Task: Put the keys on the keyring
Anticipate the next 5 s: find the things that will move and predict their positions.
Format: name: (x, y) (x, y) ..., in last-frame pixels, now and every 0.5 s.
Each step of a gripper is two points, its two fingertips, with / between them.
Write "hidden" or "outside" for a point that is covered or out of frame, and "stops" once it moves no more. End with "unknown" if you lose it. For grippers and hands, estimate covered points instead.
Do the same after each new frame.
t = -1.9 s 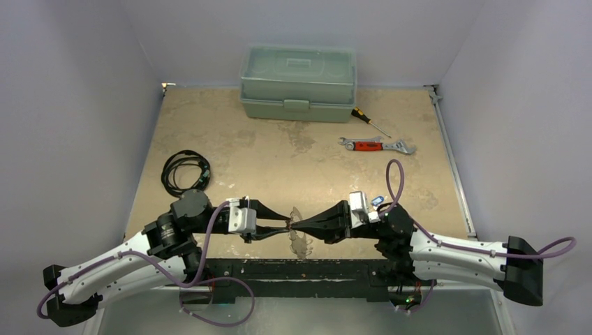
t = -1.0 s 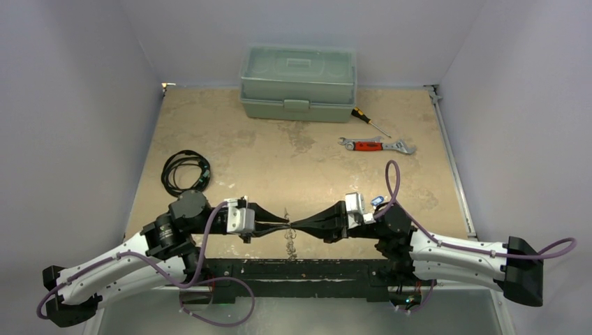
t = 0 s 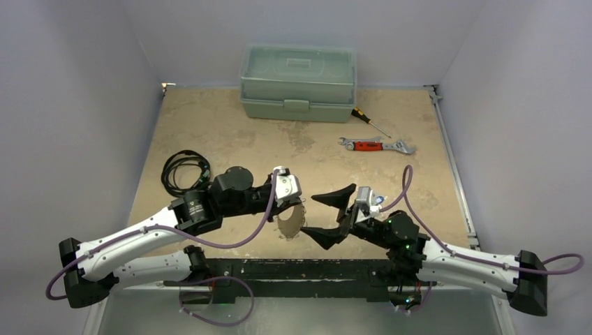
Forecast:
metal keyring plate: (290, 218) (298, 211) (306, 204) (303, 204) (298, 206) (300, 205) (299, 208) (296, 219) (295, 230) stops
key with red tag: hidden hidden hidden hidden (290, 204) (292, 205) hidden hidden (282, 228) stops
robot's left gripper: (301, 200)/(301, 201) (302, 196)/(303, 198) (301, 194)/(302, 195) (302, 194)/(302, 195) (300, 192)/(300, 193) (295, 195)/(296, 196) (294, 201)/(295, 202) (295, 210)/(296, 211) (293, 220)/(294, 220) stops
robot's right gripper: (301, 227)/(310, 198) (291, 224)/(302, 199) (290, 219)/(302, 195) (295, 204)/(296, 203) (296, 199)/(296, 199) (298, 204)/(299, 204) (300, 204)/(300, 203) (293, 215)/(302, 198) (289, 224)/(294, 208) (287, 225)/(290, 215) (288, 222)/(290, 216)

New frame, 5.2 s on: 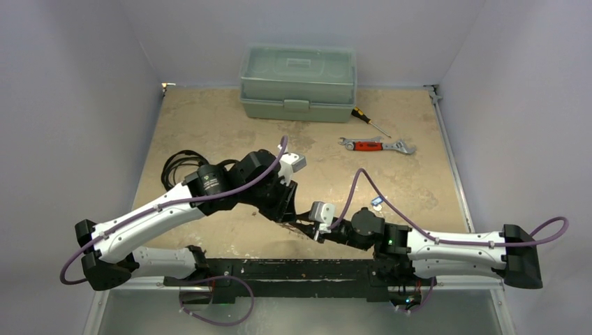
metal keyring plate: (296, 227) (282, 254) (282, 254) (282, 254) (280, 239) (275, 213) stops
key with red tag: (285, 225) (271, 256) hidden hidden hidden (258, 216) stops
robot's left gripper: (291, 216)/(296, 219) (277, 199)/(288, 206) (247, 184)/(271, 200) (233, 173)/(261, 186) stops
robot's right gripper: (288, 222)/(290, 217) (291, 220)/(291, 219) (277, 250)/(282, 239) (262, 257)/(269, 249) (263, 230)/(272, 225) (268, 204)/(278, 197) (280, 234)/(289, 227) (278, 236)/(285, 232) (279, 238)/(285, 235) (279, 235)/(284, 232) (278, 233)/(282, 230)

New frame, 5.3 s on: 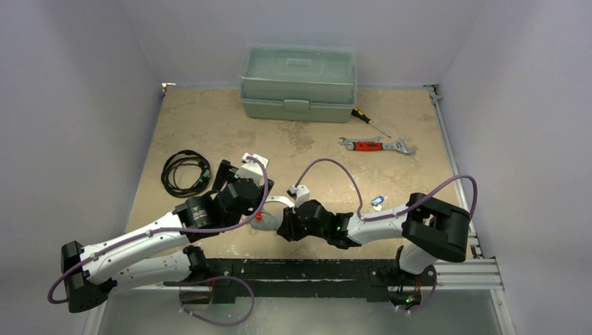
robot's left gripper: (230, 173)/(258, 186) (230, 173)/(259, 186) (231, 173)/(259, 186) (245, 184)/(268, 194) (264, 222)/(276, 229) (271, 225)/(281, 231) (273, 225)/(281, 230) (280, 224)/(282, 226) (278, 223)/(284, 228) (280, 226)/(282, 227) (286, 222)/(287, 223)
robot's right gripper: (277, 231)/(282, 228) (275, 231)/(283, 227) (273, 228)/(280, 226) (286, 210)/(296, 207) (309, 194)/(320, 190) (310, 194)/(321, 189) (311, 195)/(322, 190) (312, 196)/(322, 192) (311, 198)/(322, 193) stops

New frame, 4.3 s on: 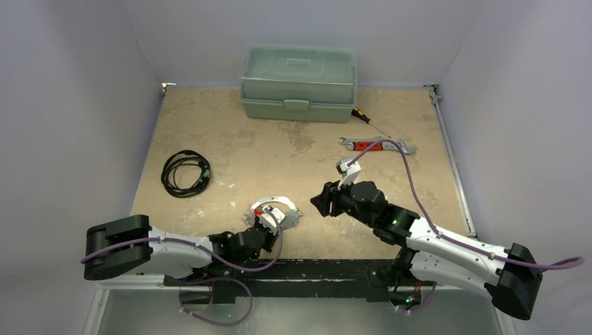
metal keyring plate: (274, 214) (272, 214) (289, 214) (293, 227) (291, 236) (294, 240) (290, 242) (288, 243) stops
key with red tag: (257, 214) (256, 215) hidden (305, 229) (293, 234) (290, 242) stops
robot's left gripper: (279, 225)/(282, 228) (281, 226)/(282, 227) (291, 218)/(292, 219) (293, 219)/(294, 221) (289, 222)/(289, 223) (289, 227)/(289, 228) (286, 228)/(287, 229) (287, 230)/(288, 231) (288, 231)/(288, 232) (289, 233)/(289, 234) (287, 216)/(292, 242)
robot's right gripper: (312, 199)/(322, 194) (311, 200)/(321, 194) (310, 210)/(316, 200) (305, 220)/(308, 209) (299, 224)/(300, 216) (292, 236)/(292, 227) (289, 234)/(290, 228) (289, 232)/(290, 225) (288, 233)/(289, 230) (288, 236)/(288, 235) (289, 235)/(289, 235)

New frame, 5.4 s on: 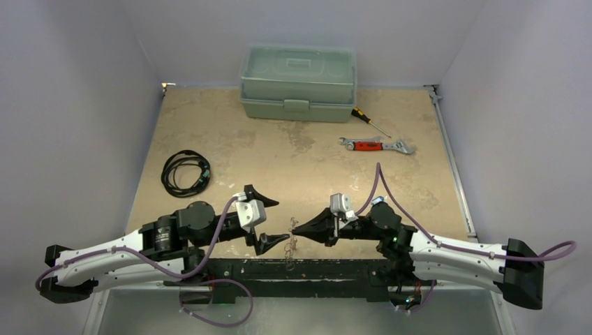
metal keyring plate: (291, 243) (296, 239) (299, 246) (299, 247) (298, 247) (295, 247) (295, 241) (293, 232) (289, 263) (278, 287) (278, 287)
key with red tag: (293, 237) (295, 234) (292, 247) (294, 245) (292, 246) (283, 250) (279, 243) (272, 238) (269, 246) (272, 252) (271, 253)
robot's left gripper: (281, 204)/(290, 235) (286, 218)/(287, 232) (299, 230)/(299, 239) (299, 229)/(299, 239) (299, 228)/(299, 235) (301, 233)/(301, 234) (298, 224)/(298, 226) (294, 217)/(294, 218) (293, 216)/(293, 217) (276, 188)/(280, 192) (247, 173)/(259, 179)
robot's right gripper: (293, 231)/(293, 231) (300, 231)/(300, 231) (301, 234)/(301, 234) (301, 235)/(301, 235) (300, 235)/(300, 235) (301, 236)/(301, 236) (300, 238)/(299, 230) (298, 241)/(297, 220) (294, 225)/(295, 216) (293, 224)/(298, 212) (282, 270)/(293, 250)

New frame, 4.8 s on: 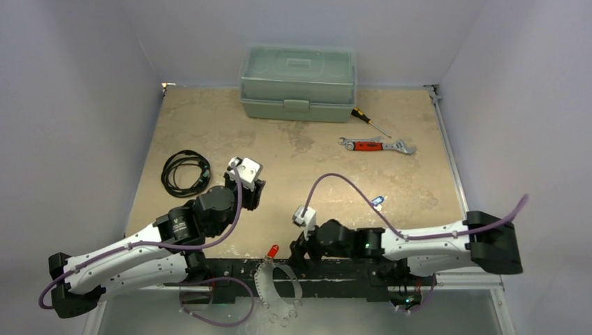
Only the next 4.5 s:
metal keyring plate: (278, 287) (278, 287) (274, 275) (279, 239) (280, 230) (281, 231) (281, 231) (281, 231) (282, 229) (294, 233)
key with red tag: (272, 252) (270, 254) hidden (280, 203) (282, 203) (282, 203) (282, 203) (282, 203) (282, 202) (300, 223)
robot's left gripper: (252, 174)/(264, 180) (243, 172)/(255, 178) (241, 173)/(254, 179) (241, 173)/(253, 179) (227, 172)/(256, 182) (247, 188)/(270, 199) (256, 197)/(276, 208) (258, 199)/(277, 211) (262, 200)/(280, 213) (281, 202)/(286, 226)
robot's right gripper: (287, 261)/(298, 243) (276, 273)/(286, 254) (272, 264)/(282, 248) (288, 217)/(301, 207) (284, 216)/(298, 206) (286, 258)/(298, 251) (294, 253)/(302, 250) (293, 247)/(296, 247) (296, 245)/(296, 245) (297, 220)/(297, 220)

